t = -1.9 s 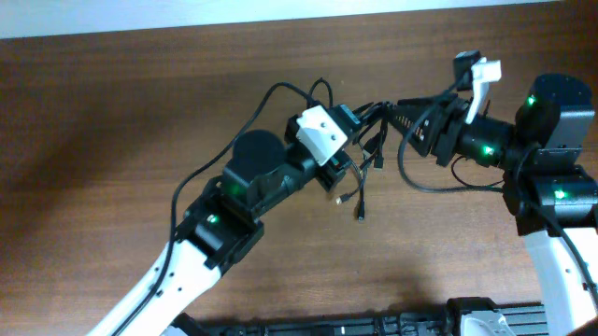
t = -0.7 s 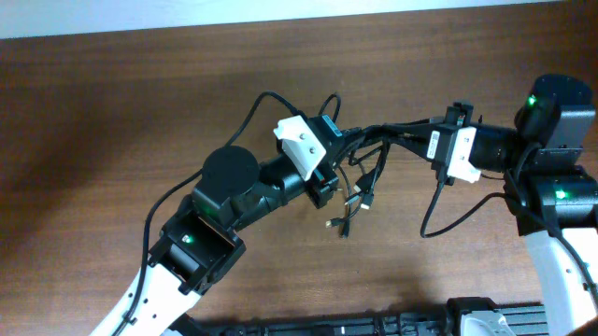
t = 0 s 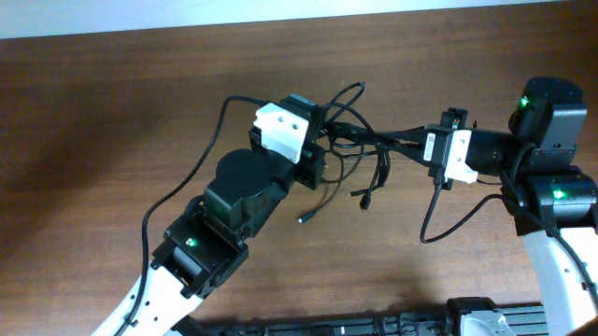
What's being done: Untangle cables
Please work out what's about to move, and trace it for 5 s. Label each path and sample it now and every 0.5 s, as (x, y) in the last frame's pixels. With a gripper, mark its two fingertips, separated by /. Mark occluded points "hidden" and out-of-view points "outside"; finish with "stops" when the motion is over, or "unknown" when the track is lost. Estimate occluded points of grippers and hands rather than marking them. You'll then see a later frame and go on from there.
long thin black cable: (352, 147) (360, 164) (363, 162) (358, 161) (356, 166) (359, 168) (353, 162) (335, 144) (342, 142) (349, 144) (354, 151)
thick black USB cable: (356, 140) (365, 157) (366, 154) (362, 151) (361, 155) (366, 157) (358, 151) (337, 131) (345, 128) (353, 129) (360, 137)
short coiled black cable: (342, 165) (350, 178) (357, 173) (351, 174) (345, 181) (348, 183) (345, 179) (332, 167) (334, 163) (337, 164) (341, 169)
robot's left gripper: (320, 110)/(320, 110) (340, 135)/(349, 145) (338, 146)/(354, 168) (322, 140)/(351, 173) (327, 133)/(355, 164) (343, 148)/(350, 157) (345, 150)/(345, 151) (297, 111)/(297, 111) (293, 104)/(293, 104) (331, 121)/(331, 121) (340, 129)/(340, 129)
robot's right gripper: (380, 137)/(380, 137) (381, 137)/(381, 137) (382, 133)/(382, 133) (381, 136)/(382, 135) (380, 142)/(380, 141) (380, 145)/(380, 145) (380, 148)/(380, 148) (380, 148)/(380, 148) (379, 161)/(382, 131) (378, 155)/(385, 113) (377, 154)/(389, 98)

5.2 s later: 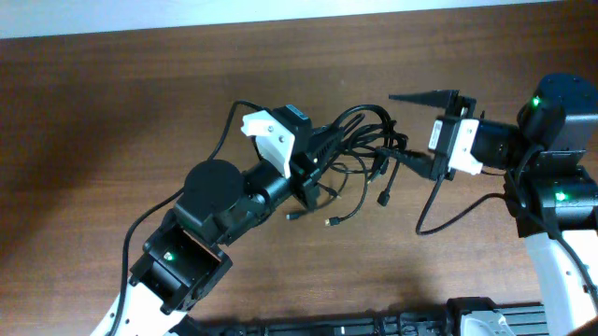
long thin black cable: (355, 154) (349, 147) (350, 147) (354, 147) (351, 151) (344, 145) (339, 131) (335, 117) (338, 108) (343, 106) (349, 105)
thick black USB cable: (361, 140) (356, 131) (358, 133) (360, 134) (358, 136) (350, 126) (342, 109) (337, 92) (339, 82) (343, 77) (348, 73)
short coiled black cable: (342, 171) (336, 172) (337, 171) (340, 170) (341, 172) (338, 169) (333, 155) (331, 138) (336, 128) (346, 127) (354, 126)
robot's left gripper: (340, 128)/(340, 128) (340, 120)/(340, 120) (341, 135)/(341, 135) (354, 134)/(363, 145) (362, 139)/(362, 139) (337, 112)/(337, 112) (319, 82)/(319, 82) (310, 64)/(310, 64) (325, 59)/(325, 59) stops
robot's right gripper: (379, 143)/(389, 100) (384, 125)/(384, 124) (385, 115)/(386, 114) (386, 116)/(386, 116) (384, 127)/(385, 119) (384, 124)/(384, 123) (382, 134)/(382, 133) (381, 136)/(381, 136) (382, 137)/(382, 137) (382, 138)/(382, 137) (398, 112)/(412, 94)

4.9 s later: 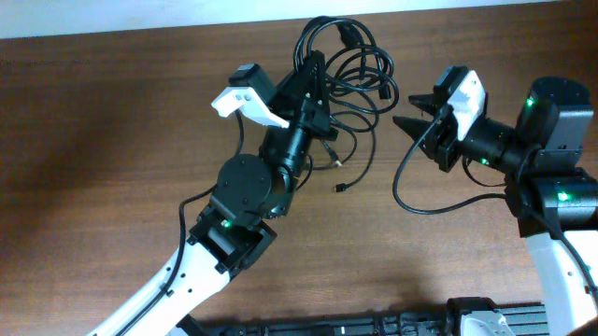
long thin black cable: (348, 105) (355, 105) (363, 106) (370, 107) (373, 119) (376, 131) (295, 135) (284, 203) (279, 222) stops
thick black USB cable: (346, 72) (355, 75) (364, 79) (374, 82) (374, 98) (374, 114) (284, 105) (284, 183) (288, 203) stops
short coiled black cable: (353, 126) (355, 128) (357, 130) (359, 133) (363, 145) (366, 157) (320, 178) (291, 205) (286, 211) stops
robot's left gripper: (319, 55)/(319, 55) (361, 76)/(361, 76) (329, 51)/(329, 51) (364, 78)/(364, 78) (407, 136)/(407, 136) (321, 90)/(321, 90) (252, 65)/(252, 65) (201, 69)/(268, 68) (160, 136)/(216, 124) (147, 154)/(200, 138) (147, 156)/(200, 140)
robot's right gripper: (396, 116)/(409, 99) (395, 112)/(418, 77) (390, 130)/(395, 116) (385, 133)/(409, 82) (414, 88)/(466, 55) (447, 100)/(508, 85) (443, 101)/(503, 87) (431, 106)/(488, 89) (387, 162)/(423, 140) (320, 202)/(344, 181) (295, 213)/(296, 212)

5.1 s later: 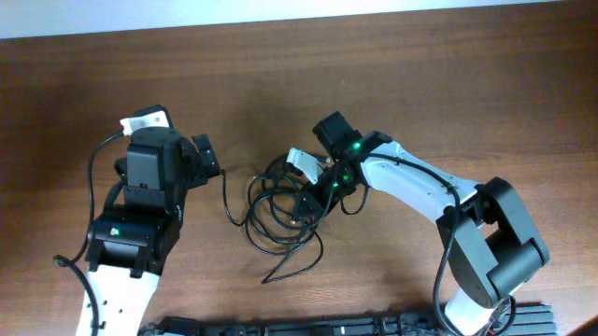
long thin black cable: (279, 222) (295, 150) (344, 113) (415, 98) (486, 84) (559, 117) (586, 145) (585, 154) (585, 160) stops
thick black USB cable: (288, 203) (290, 159) (301, 144) (317, 149) (334, 153) stops
short coiled black cable: (286, 211) (287, 172) (296, 157) (312, 160) (327, 162) stops
robot's right gripper: (295, 214)/(295, 213) (310, 99)/(310, 99) outside outside outside outside outside outside (521, 63)/(564, 80) (401, 117)/(438, 123) (349, 166)/(375, 169)

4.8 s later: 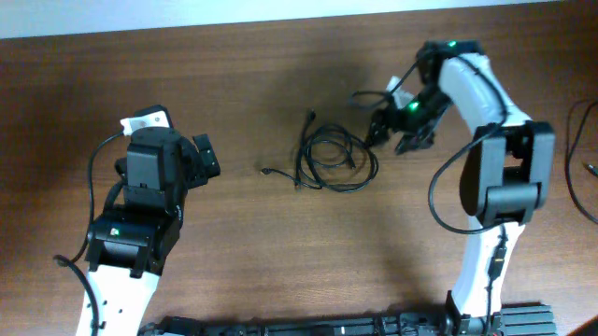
thick black USB cable: (334, 153) (332, 155) (352, 102) (366, 59) (393, 64) (408, 70) (375, 86) (345, 98) (353, 87) (366, 77) (371, 60)
short coiled black cable: (327, 162) (324, 165) (356, 128) (350, 124) (355, 147) (387, 136) (359, 150) (328, 172) (336, 168) (332, 170) (348, 168)
robot's left gripper: (148, 156)/(201, 140) (148, 156)/(201, 140) (148, 156)/(201, 140) (148, 156)/(201, 140) (148, 156)/(201, 140) (148, 156)/(201, 140) (219, 115)/(263, 114) (298, 108)/(320, 126) (316, 110)/(346, 127) (246, 155)/(290, 149) (253, 142)/(296, 146)
robot's right gripper: (364, 148)/(392, 153) (359, 175)/(359, 175) (361, 91)/(361, 91) outside outside outside outside outside outside outside outside

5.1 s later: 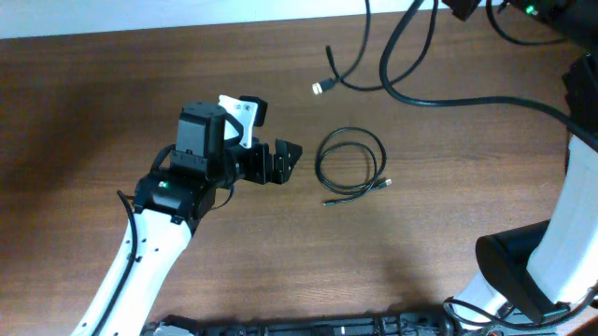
thick black USB cable: (372, 56) (495, 23) (549, 63) (531, 88) (534, 94) stops
robot's left gripper: (259, 142)/(300, 150) (263, 147)/(303, 157) (263, 148)/(303, 157) (263, 148)/(303, 157) (263, 147)/(303, 157) (263, 147)/(303, 157) (263, 147)/(303, 157) (263, 147)/(303, 157) (260, 147)/(301, 156) (219, 143)/(267, 146) (217, 142)/(265, 145)
robot's right gripper: outside outside outside (556, 36)/(593, 50) (503, 54)/(542, 67) (407, 60)/(443, 58) (363, 134)/(395, 125) (362, 159)/(392, 147) (373, 172)/(405, 160) (360, 151)/(391, 138) (386, 146)/(386, 146)

